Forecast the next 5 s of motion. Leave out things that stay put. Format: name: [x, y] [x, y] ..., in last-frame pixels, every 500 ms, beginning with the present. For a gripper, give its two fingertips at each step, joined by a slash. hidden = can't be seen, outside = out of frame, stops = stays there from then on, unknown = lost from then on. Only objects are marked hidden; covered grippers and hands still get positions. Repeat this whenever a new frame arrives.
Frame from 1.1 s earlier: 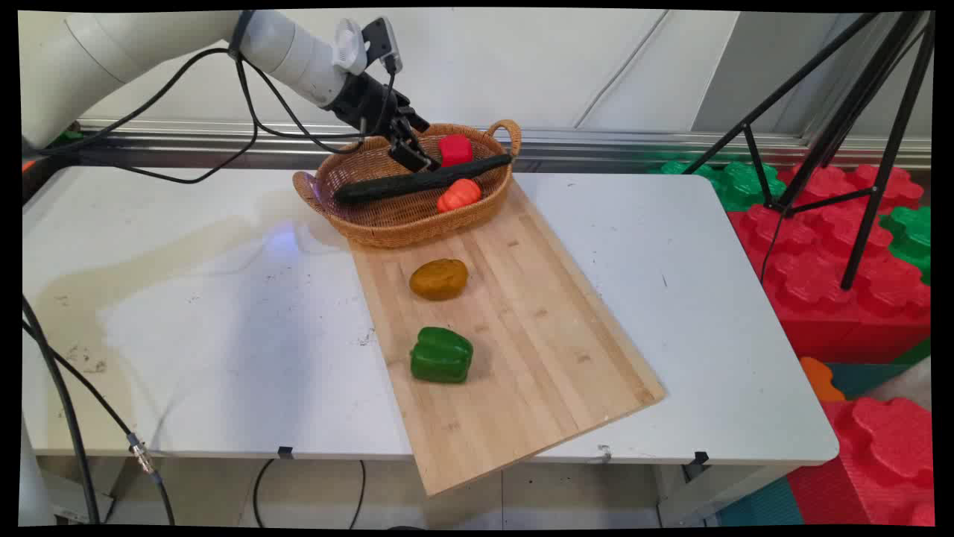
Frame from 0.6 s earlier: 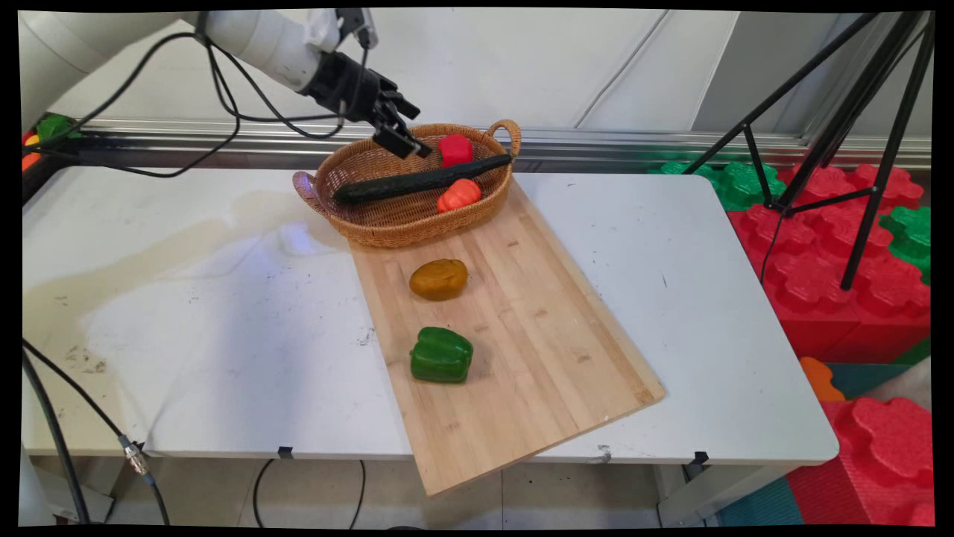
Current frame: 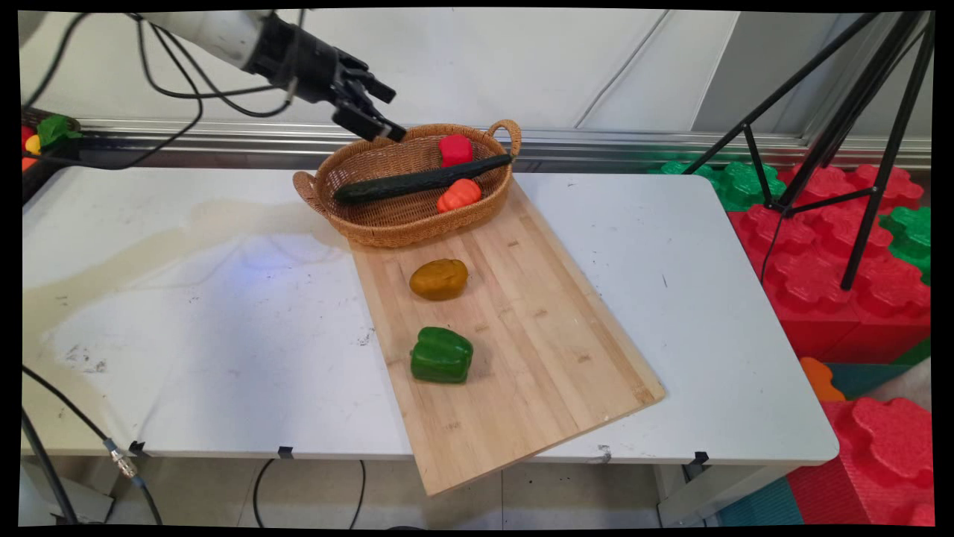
brown potato: [438, 279] [438, 279] [438, 279] [438, 279] [438, 279] [438, 279] [438, 279] [438, 279] [440, 278] [442, 273] [427, 243]
black two-finger gripper: [401, 136]/[392, 95] [383, 119]/[376, 78] [365, 101]/[361, 61] [398, 140]/[391, 98] [422, 206]/[417, 161] [435, 251]/[430, 206] [442, 275]/[436, 231] [446, 290]/[440, 247] [450, 294]/[443, 258] [453, 290]/[445, 257] [437, 260]/[430, 227]

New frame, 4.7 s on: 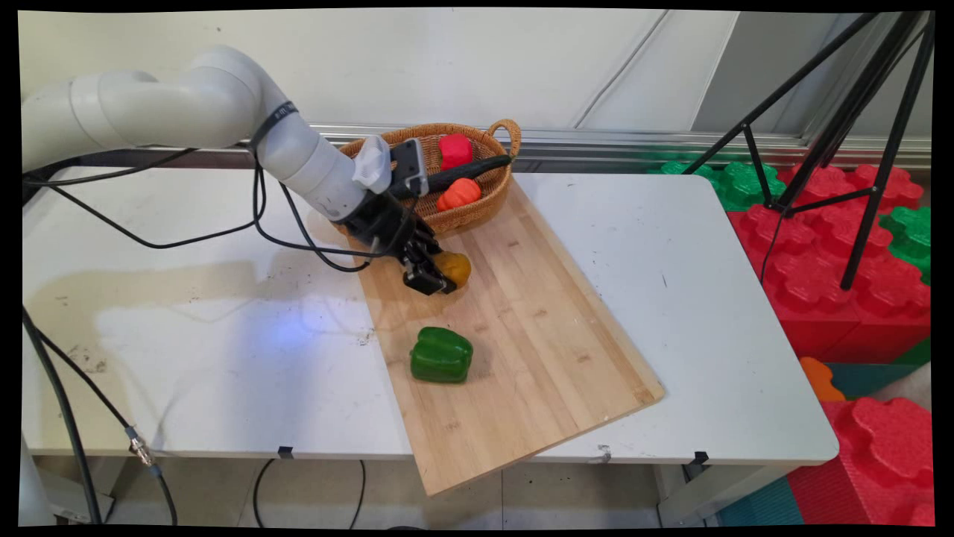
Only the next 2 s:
brown potato: [443, 272] [420, 229] [394, 185] [371, 150] [371, 148]
black two-finger gripper: [453, 288]/[446, 255] [429, 247]/[422, 213] [403, 202]/[396, 169] [383, 166]/[376, 136] [383, 163]/[376, 134]

